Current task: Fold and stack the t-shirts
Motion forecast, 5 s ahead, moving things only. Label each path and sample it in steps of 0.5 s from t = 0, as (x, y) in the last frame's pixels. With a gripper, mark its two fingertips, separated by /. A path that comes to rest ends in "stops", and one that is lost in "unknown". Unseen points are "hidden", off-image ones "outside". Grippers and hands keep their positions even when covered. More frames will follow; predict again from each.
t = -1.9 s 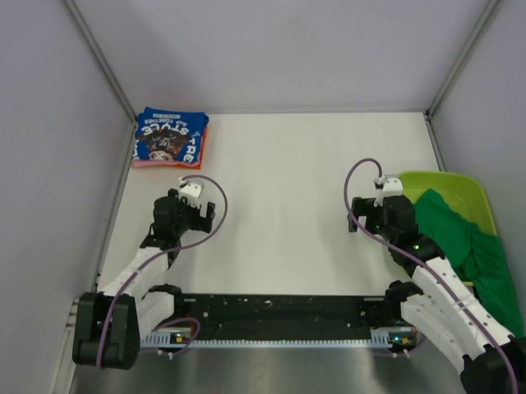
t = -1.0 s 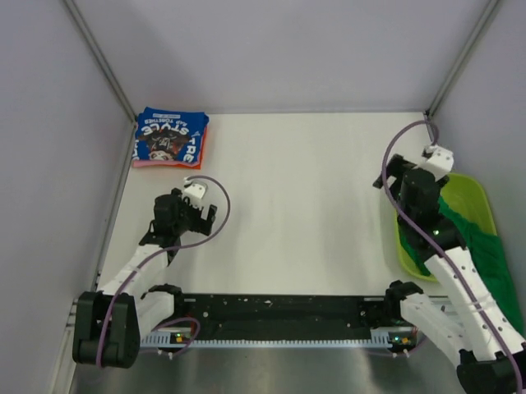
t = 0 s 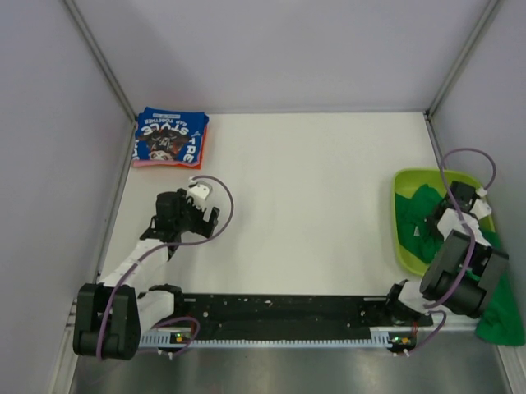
green t-shirt: (461, 259) (444, 181) (287, 184) (278, 201) (284, 205) (284, 205) (278, 197) (273, 165) (273, 195) (271, 213) (268, 217)
robot's left gripper: (195, 209)/(217, 221) (192, 206)/(215, 218) (144, 189)/(171, 190) (146, 189)/(172, 191) (179, 205)/(196, 216) (203, 205)/(218, 222) (215, 183)/(215, 183) (170, 134)/(170, 134) (147, 160)/(147, 160) (192, 143)/(202, 155) (189, 171)/(199, 187)
robot's right gripper: (434, 229)/(434, 230) (448, 126)/(449, 127) (281, 137)/(282, 137) (332, 177)/(346, 177) (305, 210)/(320, 205) (307, 211)/(307, 210) (315, 172)/(315, 172) (370, 111)/(371, 110) (397, 120)/(398, 119) (336, 121)/(348, 120) (347, 185)/(376, 185)

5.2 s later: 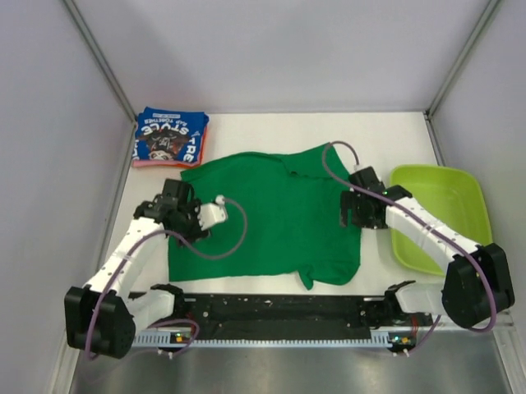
green t-shirt: (268, 217) (267, 214) (264, 203) (265, 202) (269, 202) (290, 202) (228, 259) (215, 273) (223, 268) (255, 247) (289, 223)
robot's left gripper: (185, 223)/(190, 241) (180, 263)/(183, 275) (180, 241)/(180, 241) (184, 243)/(184, 243) (179, 237)/(179, 237) (155, 197)/(155, 197) (139, 190)/(139, 190) (161, 205)/(161, 205) (159, 210)/(159, 210) (192, 219)/(192, 219) (198, 232)/(198, 232)
robot's right gripper: (345, 225)/(371, 226) (349, 240)/(350, 241) (334, 209)/(356, 210) (336, 241)/(357, 243) (346, 232)/(347, 232) (399, 180)/(399, 180) (425, 170)/(426, 170) (299, 254)/(320, 244) (277, 260)/(278, 260) (329, 197)/(359, 197) (338, 235)/(366, 235)

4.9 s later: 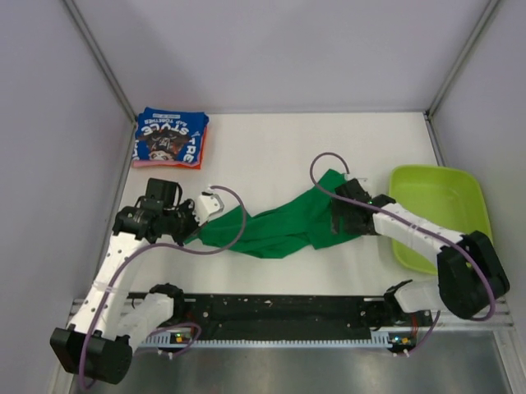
green t-shirt: (289, 223) (285, 220) (293, 205) (327, 193) (300, 208) (282, 210) (281, 210) (281, 210) (281, 210) (281, 210) (281, 204)
robot's left gripper: (198, 233)/(198, 233) (194, 231)/(194, 231) (181, 191)/(181, 191) (146, 169)/(146, 169) (175, 157)/(175, 157) (189, 118)/(207, 136) (196, 172)/(209, 197) (198, 241)/(207, 263) (202, 252)/(208, 275) (195, 242)/(202, 262) (191, 254)/(191, 254)
robot's right gripper: (339, 230)/(368, 231) (347, 230)/(348, 230) (398, 144)/(399, 144) (475, 145)/(476, 145) (381, 84)/(381, 84) (339, 118)/(363, 111) (347, 183)/(375, 183) (342, 227)/(371, 233) (346, 249)/(371, 264) (346, 263)/(364, 277) (351, 268)/(352, 269)

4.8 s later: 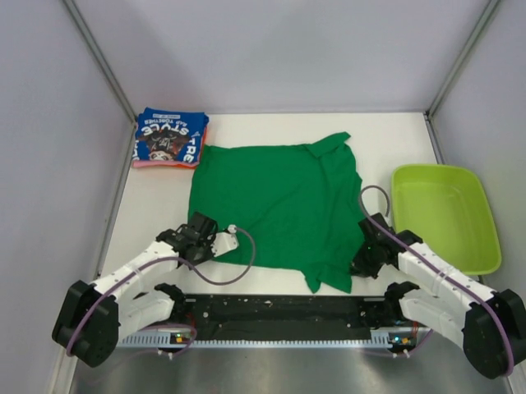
green t-shirt: (281, 209) (281, 196) (281, 190) (281, 189) (282, 187) (283, 186) (283, 186) (279, 191) (267, 217) (264, 227) (265, 228)
robot's left gripper: (194, 257)/(194, 257) (190, 243)/(190, 243) (194, 218)/(194, 218) (197, 205)/(197, 205) (194, 196)/(197, 201) (187, 181)/(195, 192) (192, 211)/(197, 226) (187, 219)/(187, 219) (167, 255)/(167, 255) (174, 224)/(181, 238) (294, 263)/(285, 279)
robot's right gripper: (350, 272)/(351, 272) (355, 233)/(356, 233) (364, 216)/(364, 216) (361, 205)/(361, 205) (357, 195)/(360, 195) (359, 190)/(382, 194) (363, 220)/(382, 224) (366, 226)/(367, 226) (356, 260)/(357, 260) (349, 262)/(365, 265) (360, 265)/(361, 265)

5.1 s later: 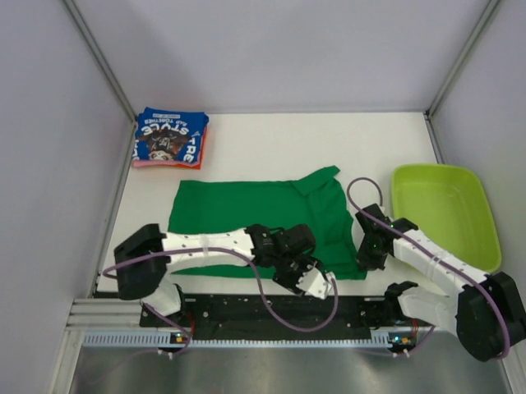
robot's left gripper: (304, 271)/(295, 286) (307, 271)/(306, 273) (308, 247)/(308, 247) (316, 268)/(310, 281) (307, 269)/(306, 272) (308, 270)/(307, 272) (312, 259)/(312, 259) (294, 225)/(294, 225) (282, 217)/(286, 221) (268, 186)/(273, 194) (176, 208)/(185, 214)
robot's right gripper: (361, 267)/(362, 267) (359, 264)/(360, 265) (359, 264)/(360, 265) (359, 264)/(359, 265) (359, 264)/(359, 265) (359, 264)/(359, 265) (358, 264)/(359, 264) (358, 264)/(358, 264) (357, 263)/(357, 263) (347, 241)/(348, 241) (316, 216)/(317, 216)

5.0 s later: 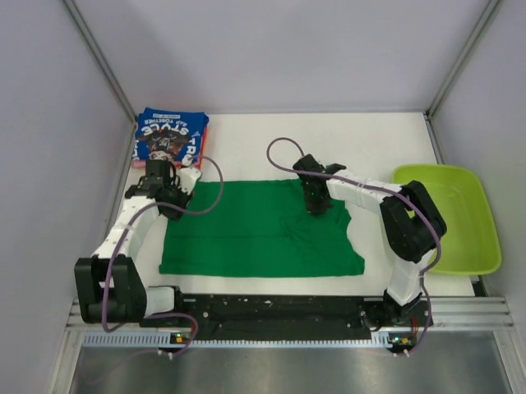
green t-shirt: (262, 227) (263, 225) (264, 224) (265, 231) (270, 241) (270, 241) (270, 241) (270, 241) (270, 241) (269, 254) (269, 258)
robot's left gripper: (173, 209)/(182, 215) (168, 237)/(175, 248) (173, 261)/(177, 270) (170, 271)/(170, 271) (158, 225)/(167, 238) (181, 186)/(188, 195) (192, 186)/(196, 198) (193, 195)/(194, 196) (189, 197)/(189, 197) (177, 224)/(177, 224) (179, 249)/(179, 249)
robot's right gripper: (315, 213)/(315, 213) (330, 201)/(345, 201) (352, 263)/(367, 269) (362, 271)/(363, 272) (347, 247)/(375, 260) (331, 165)/(350, 170) (329, 178)/(344, 180) (332, 180)/(333, 181) (335, 172)/(336, 172) (335, 211)/(335, 211) (342, 234)/(343, 235)

